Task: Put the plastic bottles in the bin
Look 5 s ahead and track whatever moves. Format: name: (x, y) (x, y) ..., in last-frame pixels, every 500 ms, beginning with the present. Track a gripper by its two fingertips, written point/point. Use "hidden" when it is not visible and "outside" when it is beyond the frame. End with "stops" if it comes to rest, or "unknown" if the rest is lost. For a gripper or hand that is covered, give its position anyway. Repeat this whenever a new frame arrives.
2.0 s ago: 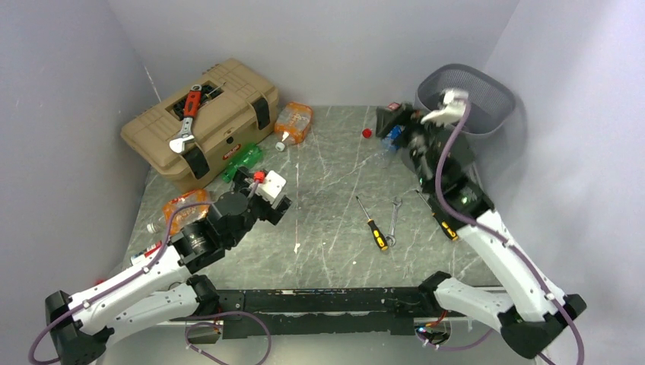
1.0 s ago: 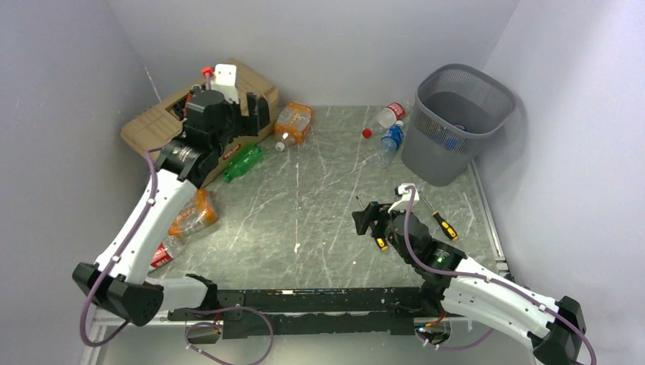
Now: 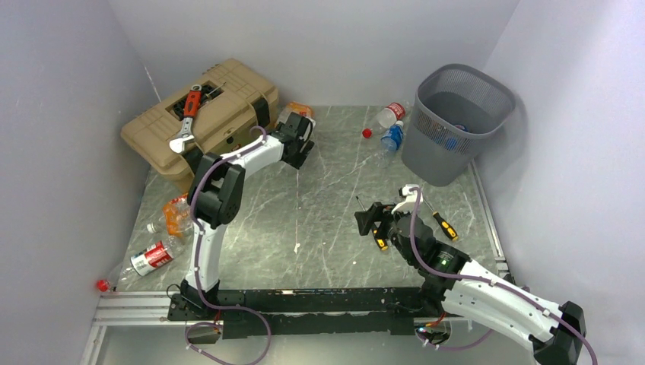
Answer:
wide orange-label plastic bottle: (292, 124) (294, 122) (295, 121) (312, 110) (315, 134) (307, 178) (309, 187) stops
robot's left gripper: (273, 150)/(293, 162) (274, 145)/(290, 155) (279, 145)/(288, 151) (290, 149)/(297, 154) (275, 152)/(282, 161) (282, 199)/(287, 210) (278, 196)/(283, 207) stops
robot's right gripper: (357, 212)/(380, 211) (358, 212)/(381, 210) (359, 210)/(383, 209) (363, 207)/(389, 204) (374, 181)/(402, 177) (338, 181)/(360, 172) (335, 168)/(346, 166) (330, 172)/(340, 170) (324, 176)/(334, 173) (310, 189)/(323, 185) (312, 189)/(325, 185)

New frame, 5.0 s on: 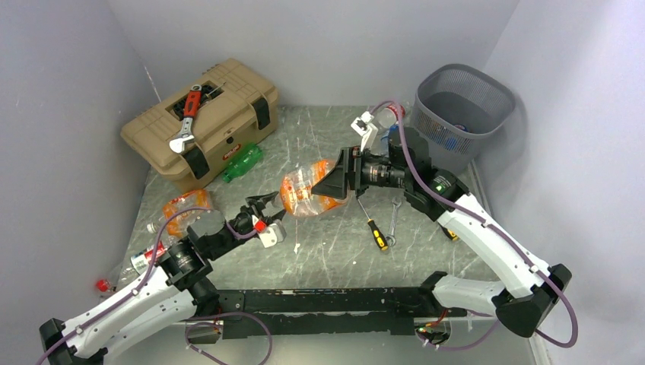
wide orange-label plastic bottle: (312, 189) (346, 162) (414, 117) (472, 84) (472, 98) (461, 101) (449, 98) (440, 110) (438, 119) stops
robot's left gripper: (279, 192)/(286, 209) (271, 181)/(288, 211) (269, 176)/(288, 204) (259, 170)/(282, 193) (257, 169)/(281, 192) (260, 169)/(284, 193) (261, 170)/(284, 193) stops
robot's right gripper: (313, 188)/(326, 184) (343, 165)/(362, 157) (426, 95)/(460, 101) (460, 74)/(487, 89) (463, 80)/(483, 97) (454, 81)/(474, 98) (451, 70)/(469, 91) (448, 74)/(468, 98) (449, 80)/(456, 87) (436, 97)/(440, 101) (436, 98)/(440, 102)

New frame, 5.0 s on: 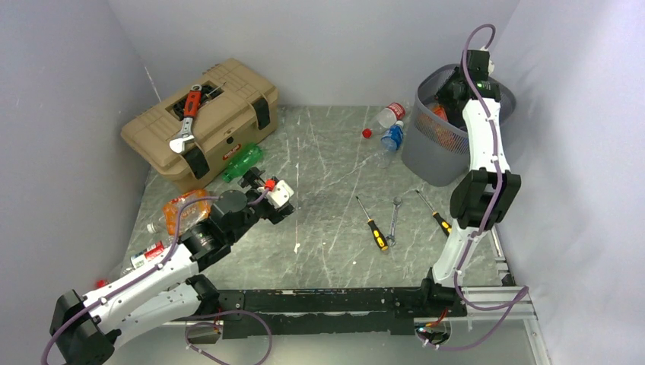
blue-label plastic bottle: (389, 143) (389, 143) (389, 143) (389, 143) (389, 143) (389, 143) (389, 143) (389, 143) (390, 144) (374, 131) (334, 127)
robot's left gripper: (266, 171)/(288, 195) (264, 170)/(287, 194) (263, 170)/(287, 194) (263, 170)/(287, 194) (270, 173)/(293, 197) (340, 151)/(361, 168) (359, 140)/(378, 152) (374, 149)/(389, 163) (376, 154)/(388, 166) (364, 162)/(373, 171) (312, 119)/(326, 133)
robot's right gripper: (436, 98)/(440, 102) (443, 88)/(446, 90) (430, 110)/(430, 110) (440, 60)/(448, 68) (387, 113)/(401, 115) (382, 177)/(404, 178) (400, 193)/(424, 188) (402, 200)/(426, 195) (403, 201)/(428, 196) (404, 199)/(429, 196) (388, 178)/(411, 177)

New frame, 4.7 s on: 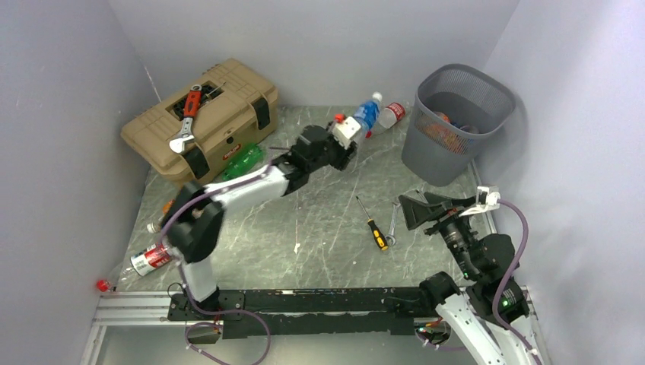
blue-label plastic bottle: (362, 122) (313, 131) (313, 158) (324, 183) (326, 188) (332, 180) (372, 145) (449, 92) (476, 85) hidden hidden
robot's left gripper: (345, 141)/(356, 153) (283, 143)/(297, 158) (290, 182)/(300, 200) (302, 200)/(307, 220) (302, 201)/(307, 222) (301, 200)/(307, 221) (290, 183)/(305, 218) (282, 176)/(301, 208) stops
robot's right gripper: (401, 194)/(425, 191) (379, 163)/(402, 164) (367, 176)/(381, 167) (369, 176)/(377, 163) (358, 162)/(359, 155) (351, 160)/(350, 158) (419, 98)/(427, 97) (481, 43)/(493, 51) (481, 54)/(491, 59) (455, 60)/(483, 74) (401, 41)/(437, 53)

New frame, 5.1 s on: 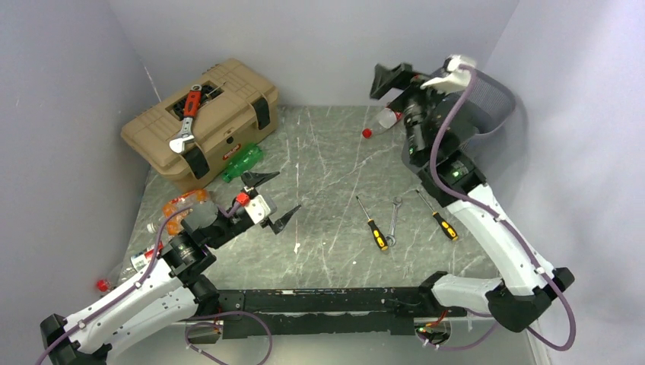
clear bottle with red label and cap: (388, 117) (388, 117) (388, 117) (388, 117) (388, 117) (388, 116) (388, 116) (378, 112) (367, 107) (338, 105) (344, 162)
robot's left gripper: (280, 173)/(300, 204) (273, 168)/(296, 197) (273, 167)/(297, 195) (273, 167)/(297, 194) (273, 167)/(297, 194) (272, 166)/(296, 193) (272, 166)/(296, 193) (272, 166)/(296, 193) (268, 164)/(293, 191) (261, 162)/(288, 190) (300, 186)/(307, 221)
robot's right gripper: (375, 66)/(409, 76) (330, 124)/(356, 138) (352, 120)/(369, 139) (361, 126)/(375, 146) (364, 128)/(376, 148) (367, 123)/(377, 141) (366, 126)/(372, 137) (366, 128)/(370, 135) (347, 127)/(353, 132) (336, 147)/(345, 148) (365, 208)/(375, 204)

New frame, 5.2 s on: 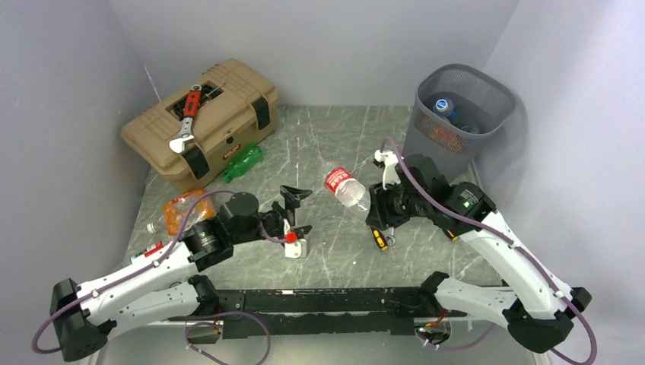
clear bottle with red label and cap: (347, 190) (319, 198) (314, 202) (316, 207) (318, 203) (308, 190) (312, 193) (311, 195) (312, 198) (316, 204) hidden
robot's left gripper: (312, 192)/(312, 225) (315, 181)/(313, 210) (313, 188)/(313, 197) (311, 187)/(311, 198) (320, 198)/(323, 212) (313, 205)/(316, 219) (319, 213)/(320, 228) (318, 212)/(320, 228) (317, 212)/(318, 230) (292, 190)/(306, 224) (277, 174)/(299, 204)
robot's right gripper: (368, 221)/(377, 216) (345, 223)/(354, 216) (340, 229)/(348, 220) (334, 222)/(358, 198) (371, 186)/(395, 167) (357, 193)/(372, 168) (327, 184)/(343, 158) (304, 175)/(314, 161) (308, 171)/(314, 163) (344, 142)/(354, 137) (467, 37)/(481, 43)

